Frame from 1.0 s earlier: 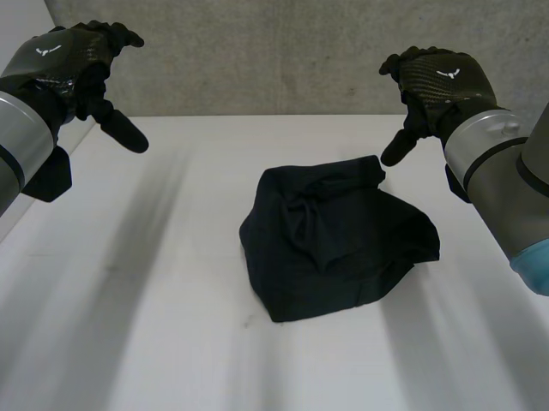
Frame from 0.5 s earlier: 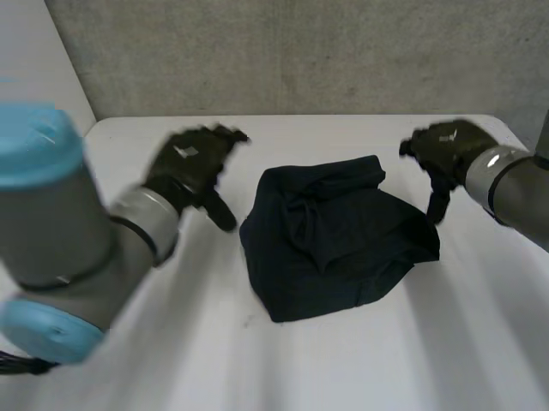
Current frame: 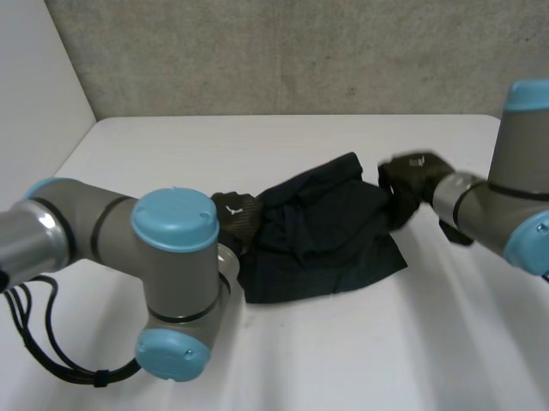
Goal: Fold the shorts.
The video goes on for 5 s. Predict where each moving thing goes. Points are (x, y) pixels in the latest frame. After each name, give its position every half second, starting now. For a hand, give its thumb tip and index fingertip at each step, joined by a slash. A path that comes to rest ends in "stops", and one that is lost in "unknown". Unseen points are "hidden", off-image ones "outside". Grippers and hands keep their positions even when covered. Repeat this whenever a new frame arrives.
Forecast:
dark shorts: (316, 238) (287, 242) (280, 247) (292, 222) (304, 196) (331, 292) (329, 292) (328, 286) (328, 280) (294, 156) (281, 157)
left robot hand: (242, 267)/(263, 219) (137, 217)/(130, 113) (145, 203)/(139, 91) (151, 183)/(153, 116) (157, 163)/(167, 140) (192, 237)/(204, 212) (188, 245)/(200, 221) (192, 227)/(203, 203) (196, 208)/(207, 186) (155, 123)/(159, 100) (160, 180)/(163, 157)
right robot hand: (390, 225)/(383, 199) (217, 216)/(207, 185) (320, 162)/(284, 87) (357, 146)/(333, 96) (395, 131)/(382, 104) (377, 199)/(350, 183) (365, 230)/(341, 204) (368, 224)/(346, 197) (372, 217)/(352, 191) (370, 134)/(357, 107) (365, 183)/(351, 158)

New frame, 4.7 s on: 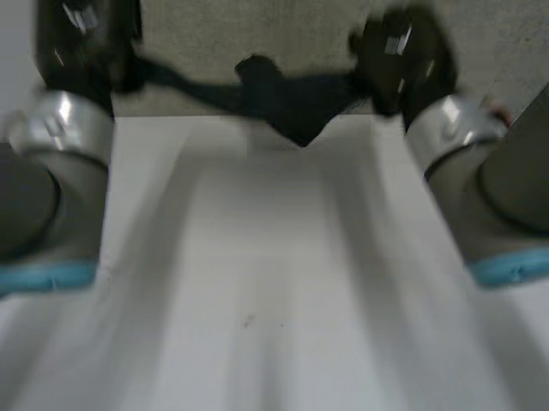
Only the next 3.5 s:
dark shorts: (277, 95) (284, 199) (286, 219) (285, 219) (283, 231) (281, 247) (313, 300) (335, 240)
left robot hand: (135, 82)/(135, 59) (176, 246)/(183, 222) (189, 297)/(209, 249) (189, 291)/(209, 250) (178, 311)/(200, 278) (166, 340)/(190, 313) (176, 370)/(211, 332) (243, 177)/(252, 159)
right robot hand: (369, 92)/(359, 66) (362, 244)/(346, 219) (353, 268)/(337, 239) (357, 266)/(342, 238) (364, 280)/(346, 253) (371, 297)/(350, 272) (411, 373)/(383, 343) (412, 209)/(400, 187)

